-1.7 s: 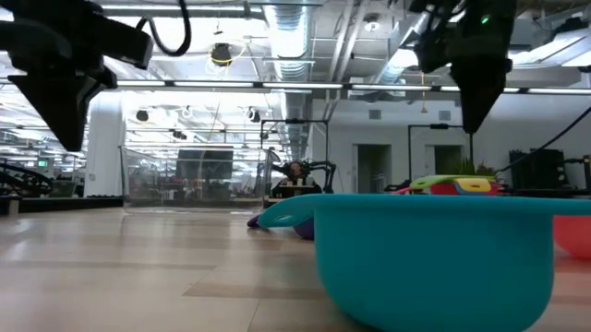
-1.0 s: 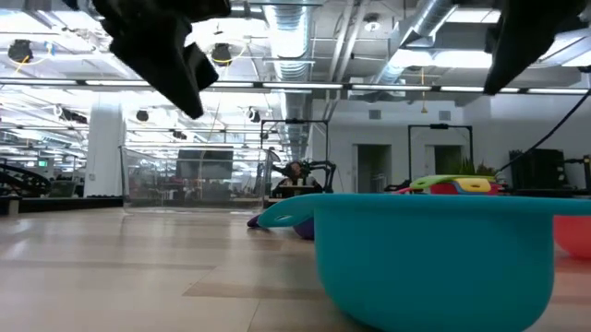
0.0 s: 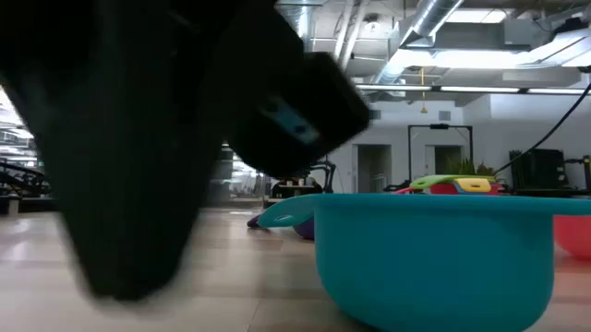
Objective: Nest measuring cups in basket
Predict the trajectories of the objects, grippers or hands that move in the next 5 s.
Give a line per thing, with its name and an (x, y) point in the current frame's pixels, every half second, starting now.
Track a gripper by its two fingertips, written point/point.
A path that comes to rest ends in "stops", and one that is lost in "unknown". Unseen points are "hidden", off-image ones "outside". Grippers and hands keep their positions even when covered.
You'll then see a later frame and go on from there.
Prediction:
teal measuring cup: (430, 258) (415, 229) (408, 212) (412, 213) (416, 213) (417, 213) (417, 213) (416, 211) (416, 157) (440, 107) (468, 143)
coral orange measuring cup: (582, 229) (559, 226) (546, 225) (549, 225) stops
robot's left gripper: (158, 279)/(158, 279) (422, 225)/(422, 225) (251, 90)/(251, 90) (130, 93)/(130, 93) (112, 93)/(112, 93) (123, 98)/(123, 98) (129, 101)/(129, 101) stops
robot's right gripper: outside outside outside (468, 18)/(464, 24) (406, 81)/(401, 86) (419, 168)/(413, 168) (421, 169)/(412, 171) (432, 226)/(423, 216) (396, 160)/(396, 160) (460, 99)/(460, 99) (475, 147)/(475, 147)

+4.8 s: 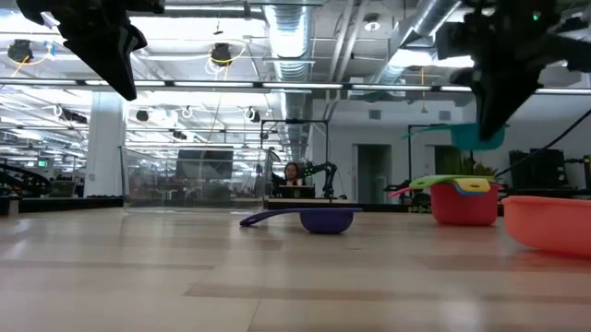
teal measuring cup: (470, 136) (464, 154) (459, 173) (455, 185) (454, 185) (454, 185) (453, 185) (453, 185) (453, 185) (453, 185) (461, 184)
robot's right gripper: (482, 138)/(482, 138) (472, 164)/(471, 164) (478, 169)/(470, 168) (493, 161)/(478, 162) (541, 200)/(524, 199) (445, 180)/(445, 180) (414, 129)/(415, 129) (413, 178)/(413, 178) (391, 165)/(391, 165) (403, 189)/(403, 189) (409, 147)/(409, 147)

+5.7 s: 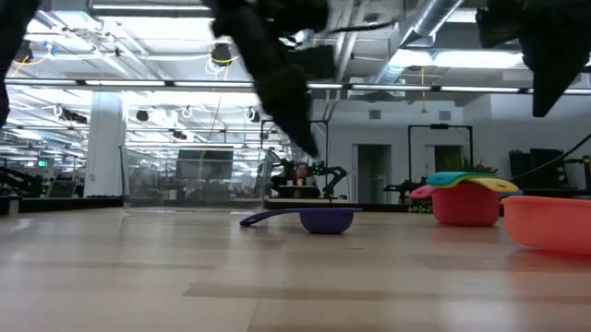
teal measuring cup: (461, 184) (461, 184) (461, 184) (453, 184) (418, 183) (380, 182) stops
red measuring cup: (462, 204) (462, 204) (462, 204) (454, 204) (416, 203) (377, 203) stops
green measuring cup: (463, 189) (463, 189) (463, 189) (455, 189) (418, 188) (378, 187) stops
yellow measuring cup: (474, 194) (474, 194) (474, 194) (466, 194) (428, 193) (388, 192) (388, 192) (388, 192) (388, 192) (386, 192) (383, 192)
blue measuring cup: (475, 198) (475, 198) (475, 198) (467, 198) (428, 198) (388, 197) (388, 197) (388, 197) (388, 197) (386, 197) (383, 197)
robot's left gripper: (314, 157)/(314, 157) (387, 158)/(387, 158) (378, 174)/(378, 174) (343, 121)/(343, 121) (290, 97)/(290, 97) (256, 131)/(256, 131) (316, 188)/(316, 188) (334, 192)/(334, 192) (336, 191)/(336, 191) (364, 174)/(364, 174) (310, 193)/(310, 193)
robot's right gripper: (538, 114)/(538, 114) (567, 164)/(567, 164) (552, 193)/(553, 193) (518, 190)/(518, 190) (453, 211)/(453, 211) (441, 177)/(442, 178) (457, 187)/(457, 187) (429, 182)/(429, 182) (428, 189)/(428, 189) (407, 179)/(407, 179) (424, 188)/(424, 188)

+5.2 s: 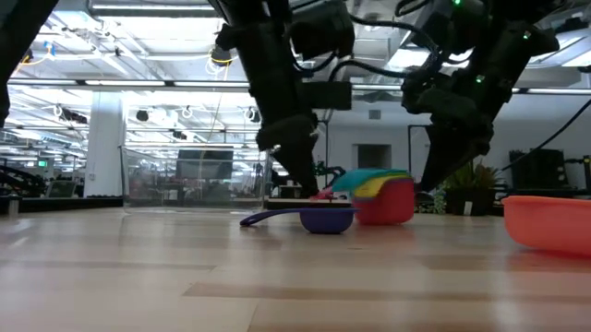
red measuring cup: (378, 202) (378, 202) (378, 203) (378, 203) (379, 203) (379, 203) (385, 203) (389, 203) stops
robot's left gripper: (313, 193)/(313, 193) (318, 175)/(318, 175) (320, 180)/(320, 180) (324, 192)/(324, 192) (323, 192)/(323, 192) (328, 192)/(328, 192) (344, 183)/(344, 183) (331, 177)/(331, 177) (329, 179)/(329, 179) (340, 179)/(340, 179) (328, 194)/(328, 194)
robot's right gripper: (424, 188)/(424, 188) (420, 186)/(420, 186) (423, 174)/(423, 174) (418, 180)/(419, 180) (407, 214)/(407, 214) (380, 207)/(380, 207) (378, 206)/(379, 206) (379, 205)/(379, 205) (380, 204)/(380, 204) (366, 194)/(366, 194) (368, 192)/(368, 192)

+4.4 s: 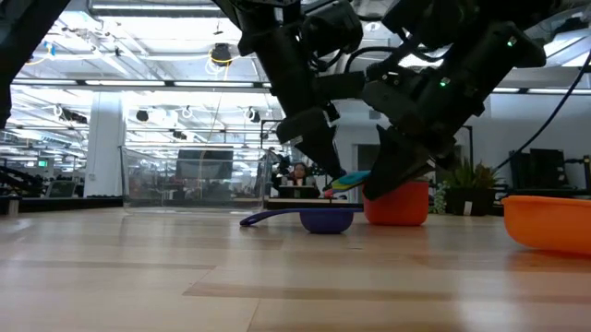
robot's left gripper: (338, 179)/(338, 179) (328, 190)/(328, 190) (341, 190)/(341, 190) (335, 188)/(335, 188) (336, 185)/(336, 185) (282, 139)/(282, 139) (174, 110)/(174, 110) (164, 77)/(164, 77) (169, 77)/(169, 77) stops
robot's right gripper: (366, 194)/(366, 194) (367, 193)/(368, 193) (365, 191)/(365, 191) (363, 186)/(363, 186) (362, 183)/(363, 183) (422, 128)/(422, 128) (557, 120)/(552, 128) (584, 179)/(557, 190) (535, 141)/(525, 149) (529, 118)/(519, 129) (507, 98)/(499, 110)

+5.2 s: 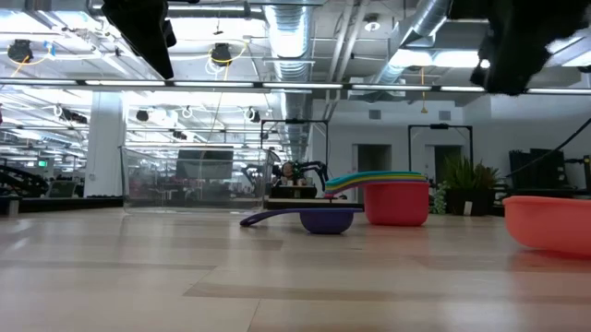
robot's right gripper: (497, 80)/(490, 94) outside outside outside outside outside outside outside outside outside outside

